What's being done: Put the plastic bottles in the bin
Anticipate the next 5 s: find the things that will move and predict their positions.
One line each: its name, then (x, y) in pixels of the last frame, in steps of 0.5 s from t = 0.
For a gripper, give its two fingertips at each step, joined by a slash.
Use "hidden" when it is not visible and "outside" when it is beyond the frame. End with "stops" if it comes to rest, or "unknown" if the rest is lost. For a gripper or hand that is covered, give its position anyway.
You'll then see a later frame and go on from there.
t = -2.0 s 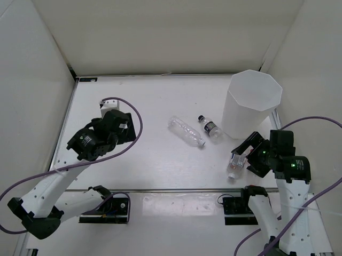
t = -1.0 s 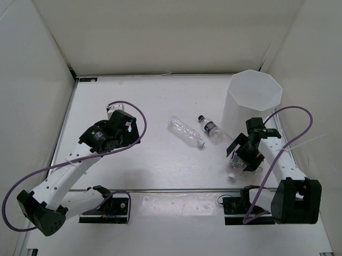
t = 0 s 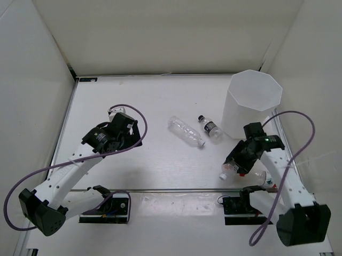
clear bottle with blue and orange label: (235, 163) (250, 109) (245, 91) (240, 83) hidden hidden hidden hidden hidden hidden hidden
clear unlabeled bottle: (186, 132) (188, 129) (186, 132) (187, 130) (187, 131) (187, 131) (189, 133) (186, 125) (219, 75) hidden hidden
bottle with red cap and red label: (262, 179) (269, 178) (269, 170) (271, 167) (274, 162) (277, 156) (279, 153) (278, 156) (274, 161) stops
robot's left gripper: (118, 146)/(138, 141) (121, 146)/(140, 142) (121, 147)/(141, 142) (120, 148)/(139, 144) (138, 132)/(157, 129) (168, 125)/(184, 118) (179, 128)/(192, 121) (178, 114)/(190, 109) (197, 31)/(209, 26) (241, 78)/(259, 84) (185, 49)/(207, 51)
robot's right gripper: (226, 164)/(234, 171) (236, 117)/(242, 125) (236, 89)/(239, 101) (256, 70)/(256, 91) (256, 90)/(259, 110) (249, 100)/(254, 118) (245, 105)/(251, 121) (245, 105)/(252, 121) (245, 109)/(257, 119) (249, 117)/(267, 123) (261, 125)/(274, 144)

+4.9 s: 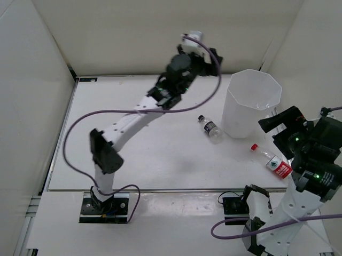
bottle with red cap and red label: (273, 162) (275, 160) (277, 157) (276, 159) (275, 159) (275, 163) (280, 154) (308, 121) (278, 84) (252, 86) (242, 97)
robot's left gripper: (200, 53)/(222, 57) (136, 81)/(157, 81) (140, 103)/(161, 105) (138, 113)/(159, 115) (139, 118)/(159, 119) (135, 121)/(155, 121) (127, 126)/(147, 124) (126, 127)/(146, 127) (127, 133)/(145, 132) (135, 133)/(154, 130) (172, 103)/(187, 95)
robot's right gripper: (261, 121)/(275, 138) (259, 149)/(257, 170) (261, 160)/(256, 178) (273, 153)/(267, 170) (275, 148)/(270, 165) (267, 159)/(265, 169) (270, 147)/(269, 159) (290, 123)/(293, 138) (272, 70)/(282, 80) (256, 74)/(276, 84) (240, 81)/(261, 94)

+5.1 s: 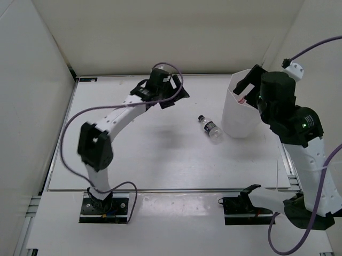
small bottle with black cap and black label: (211, 129) (211, 129) (215, 131) (219, 133) (221, 136) (217, 140) (217, 144) (224, 141) stops
robot's left gripper: (174, 103)/(189, 95) (195, 117)/(207, 108) (204, 127)/(216, 117) (211, 131)/(222, 120) (216, 140)/(223, 134) (196, 140)/(204, 134) (204, 138)/(217, 129) (203, 141)/(216, 131) (214, 139)/(226, 128) (216, 140)/(228, 129) (217, 139)/(226, 130)
robot's right gripper: (239, 83)/(260, 96) (248, 99)/(269, 112) (256, 110)/(277, 124) (260, 116)/(281, 131) (263, 120)/(282, 136) (262, 121)/(282, 137) (264, 121)/(283, 137) (265, 122)/(285, 138) (267, 122)/(287, 139) stops

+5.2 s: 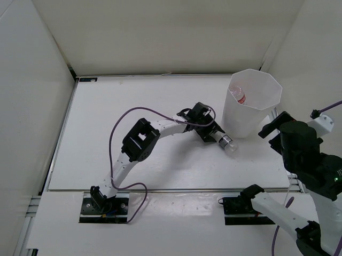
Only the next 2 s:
small bottle with black cap and black label: (225, 142) (220, 120) (226, 73) (248, 90) (258, 101)
robot's left gripper: (216, 141)/(224, 132) (183, 144)/(193, 137) (213, 60)/(224, 59) (239, 86)/(257, 91) (190, 80)/(212, 87)
robot's right gripper: (265, 126)/(286, 141) (263, 128)/(282, 143) (274, 124)/(290, 142) (275, 131)/(290, 147) (255, 125)/(276, 137)

